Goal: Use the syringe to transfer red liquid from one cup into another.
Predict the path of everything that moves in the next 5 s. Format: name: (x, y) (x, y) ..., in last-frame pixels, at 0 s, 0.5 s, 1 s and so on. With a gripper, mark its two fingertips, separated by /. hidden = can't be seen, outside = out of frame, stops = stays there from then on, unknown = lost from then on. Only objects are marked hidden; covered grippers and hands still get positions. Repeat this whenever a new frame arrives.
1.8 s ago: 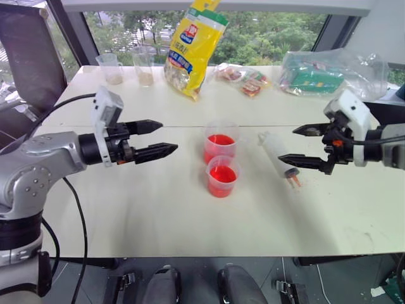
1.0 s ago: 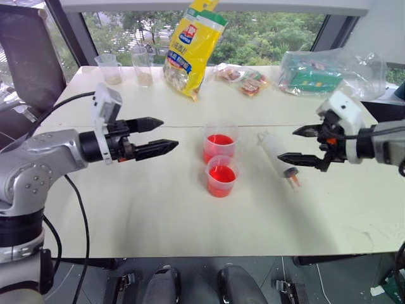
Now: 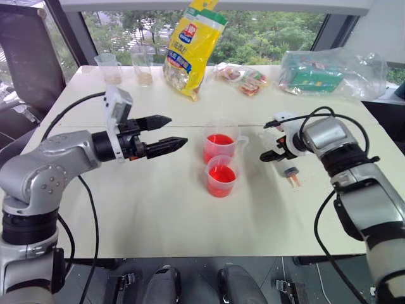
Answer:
large clear plastic syringe: (279, 157) (278, 142) (251, 130) (224, 118) (216, 118) (215, 120) (214, 121) (215, 119) (216, 117) (215, 115) (218, 104)
left gripper: (189, 139)/(172, 120) (188, 134)/(171, 114) (195, 121)/(179, 100) (202, 108)/(186, 87) (217, 112)/(204, 91) (225, 109)/(214, 93) (223, 100)/(216, 93) (220, 95)/(216, 92) (221, 91)/(217, 89) (225, 94)/(216, 83) (219, 101)/(205, 81)
right gripper: (259, 158)/(279, 145) (265, 142)/(280, 133) (239, 128)/(255, 120) (213, 114)/(229, 108) (205, 116)/(221, 108) (203, 119)/(219, 110) (202, 120)/(218, 112) (203, 121)/(219, 112) (204, 120)/(220, 112) (203, 119)/(219, 111) (205, 106)/(222, 98)

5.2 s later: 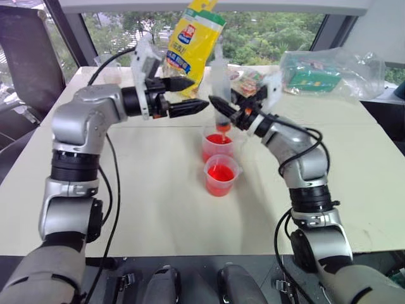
large clear plastic syringe: (221, 93) (221, 109) (222, 130) (223, 128) (223, 127) (221, 130) (220, 132) (222, 130) stops
left gripper: (209, 103)/(195, 82) (197, 96)/(182, 75) (216, 104)/(202, 82) (216, 103)/(203, 83) (212, 100)/(199, 81) (211, 98)/(197, 78) (209, 96)/(196, 75) (219, 91)/(214, 82) (221, 89)/(218, 84) (220, 93)/(216, 89) (219, 98)/(211, 85)
right gripper: (208, 96)/(225, 88) (206, 117)/(224, 105) (208, 135)/(224, 123) (209, 133)/(226, 121) (209, 133)/(226, 120) (208, 135)/(224, 122) (206, 138)/(222, 124) (207, 136)/(223, 123) (206, 132)/(222, 120) (203, 132)/(220, 118) (206, 129)/(223, 117)

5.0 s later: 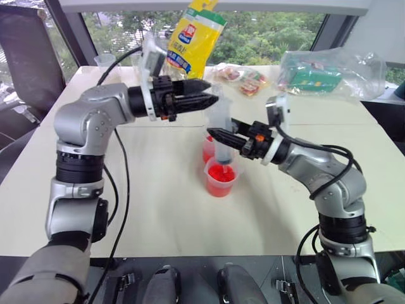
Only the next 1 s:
large clear plastic syringe: (221, 128) (258, 132) (297, 141)
left gripper: (219, 98)/(211, 85) (211, 120)/(198, 100) (202, 140)/(189, 120)
right gripper: (206, 129)/(223, 117) (243, 130)/(260, 120) (282, 136)/(299, 129)

